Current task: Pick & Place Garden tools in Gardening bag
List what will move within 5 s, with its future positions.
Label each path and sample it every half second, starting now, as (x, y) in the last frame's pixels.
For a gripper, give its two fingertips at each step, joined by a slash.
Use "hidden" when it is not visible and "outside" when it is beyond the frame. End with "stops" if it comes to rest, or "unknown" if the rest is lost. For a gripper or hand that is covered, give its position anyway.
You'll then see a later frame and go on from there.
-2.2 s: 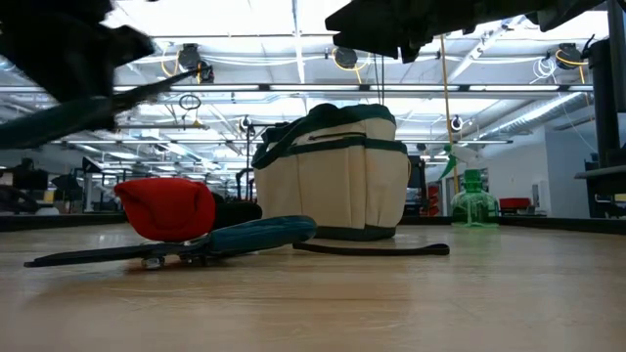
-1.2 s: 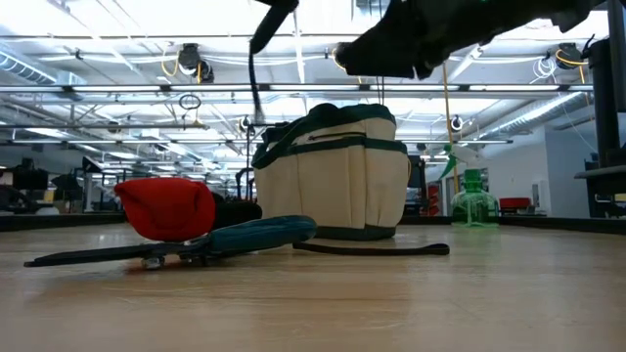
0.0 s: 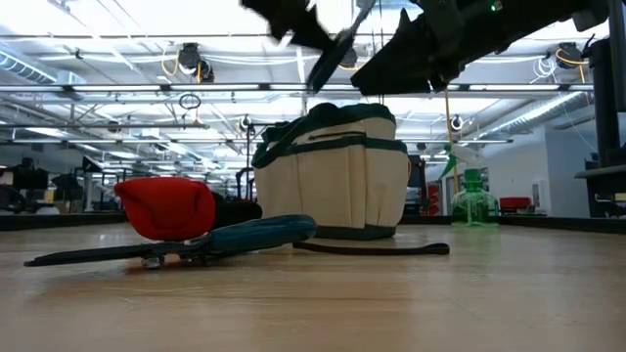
teal-handled garden shears: (337, 49) (313, 88) (320, 103) (343, 104) (328, 122) hidden hidden hidden hidden hidden hidden
beige and green gardening bag: (332, 175) (332, 174) (337, 174) (341, 175) (336, 174) (326, 174) (325, 175) (320, 175) (315, 175) stops
robot's left gripper: (342, 47)/(342, 49) (318, 97)/(316, 99) (321, 115)/(320, 117) (355, 95)/(353, 99) (326, 131)/(323, 134) (313, 175)/(308, 178) (314, 196)/(308, 201) (312, 186)/(301, 199) (315, 143)/(304, 157) (294, 68)/(288, 77) (245, 38)/(239, 39)
robot's right gripper: (354, 83)/(363, 92) (365, 105)/(374, 112) (372, 101)/(378, 108) (369, 98)/(376, 105) stops

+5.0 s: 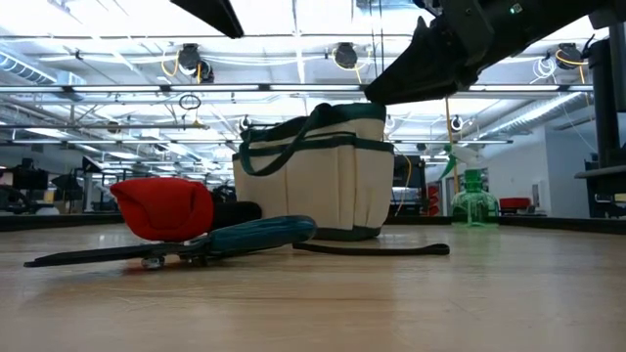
teal-handled garden shears: (201, 243) (201, 243) (201, 243) (201, 243) (201, 243) (201, 243) (201, 243) (201, 243) (205, 243) (214, 242) (225, 228)
robot's left gripper: (245, 38)/(239, 39) (211, 24)/(201, 21) (180, 29)/(169, 26) (172, 43)/(161, 36) (170, 57)/(159, 50) (172, 60)/(162, 53) stops
robot's right gripper: (368, 95)/(375, 102) (374, 84)/(377, 92) (365, 47)/(363, 62) (344, 4)/(331, 31) outside/(310, 14) (262, 21)/(246, 51) (265, 147)/(249, 157) (301, 219)/(278, 215) (320, 247)/(296, 235) (326, 249)/(308, 241) (323, 248)/(316, 245)

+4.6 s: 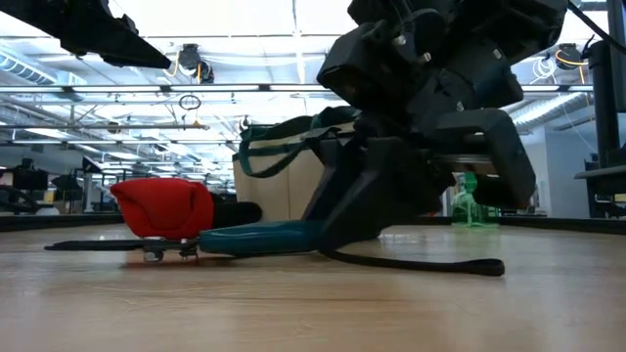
teal-handled garden shears: (215, 242) (227, 225) (230, 172) (242, 62) (263, 34) (284, 49) (306, 68) hidden hidden hidden hidden
beige and green gardening bag: (314, 175) (314, 175) (314, 175) (315, 175) (315, 175) (315, 175) (315, 175) (316, 176) (322, 178) (328, 180) (327, 179)
robot's right gripper: (323, 249)/(308, 241) (321, 241)/(314, 238) (304, 175)/(298, 175) (284, 70)/(282, 72) (292, 36)/(293, 36) (299, 56)/(302, 55) (320, 81)/(323, 79) (321, 107)/(324, 106) (349, 147)/(351, 146) (353, 163)/(354, 164) (348, 160)/(350, 161)

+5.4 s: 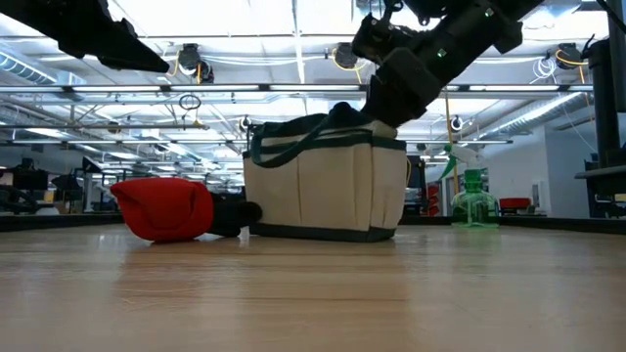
robot's left gripper: (170, 66)/(159, 59) (173, 58)/(164, 49) (178, 45)/(168, 36) (182, 43)/(173, 35) (188, 47)/(182, 41) stops
robot's right gripper: (342, 145)/(344, 146) (340, 127)/(342, 128) (342, 58)/(345, 65) (371, 61)/(382, 62) (394, 100)/(408, 101) (419, 132)/(435, 131) (423, 148)/(441, 148) (428, 167)/(445, 171) (427, 167)/(443, 171) (435, 172)/(451, 176) (441, 173)/(457, 175)

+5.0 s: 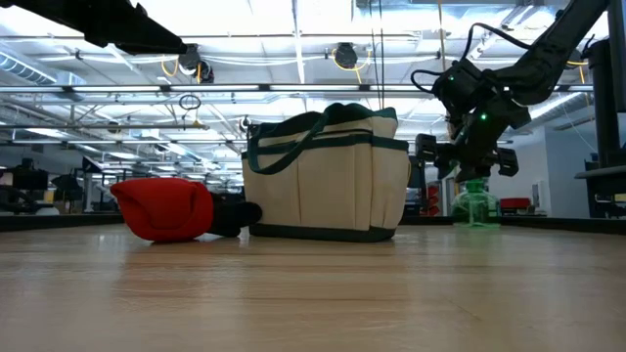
beige and green gardening bag: (326, 175) (326, 175) (326, 175) (326, 175) (326, 175) (326, 175) (326, 175) (328, 175) (344, 174) stops
green spray bottle: (474, 192) (454, 183) (434, 175) (401, 144) (378, 90) (365, 61) (360, 73) (359, 84) (363, 107) (362, 122) hidden
robot's right gripper: (441, 173)/(457, 175) (444, 176)/(447, 176) (413, 172)/(414, 172) (374, 146)/(375, 147) (351, 62)/(351, 64) (341, 23)/(342, 25) (328, 24)/(328, 27) (326, 35)/(327, 38) (340, 74)/(341, 77) (329, 98)/(330, 101) (326, 98)/(328, 107)

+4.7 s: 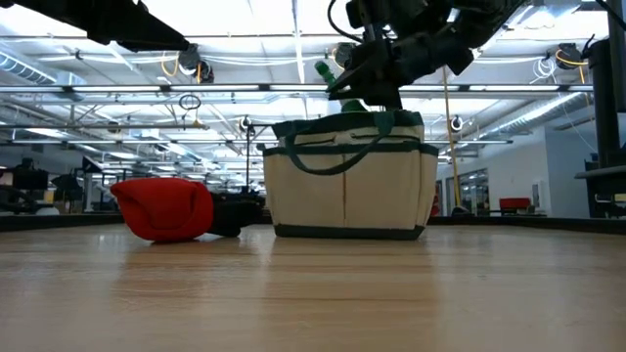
robot's left gripper: (190, 44)/(184, 39) (190, 44)/(184, 38) (199, 30)/(195, 22) (242, 62)/(244, 53) (291, 81)/(296, 75) (293, 116)/(298, 113) (280, 130)/(283, 129) (283, 130)/(283, 129) (283, 128)/(284, 128) stops
robot's right gripper: (330, 98)/(331, 100) (321, 81)/(326, 100) (331, 50)/(333, 68) (332, 69)/(335, 83) (336, 78)/(339, 92) (340, 88)/(344, 101) (347, 99)/(351, 111) (373, 121)/(380, 128) (392, 137)/(400, 142) (400, 132)/(408, 138) (402, 173)/(411, 177)

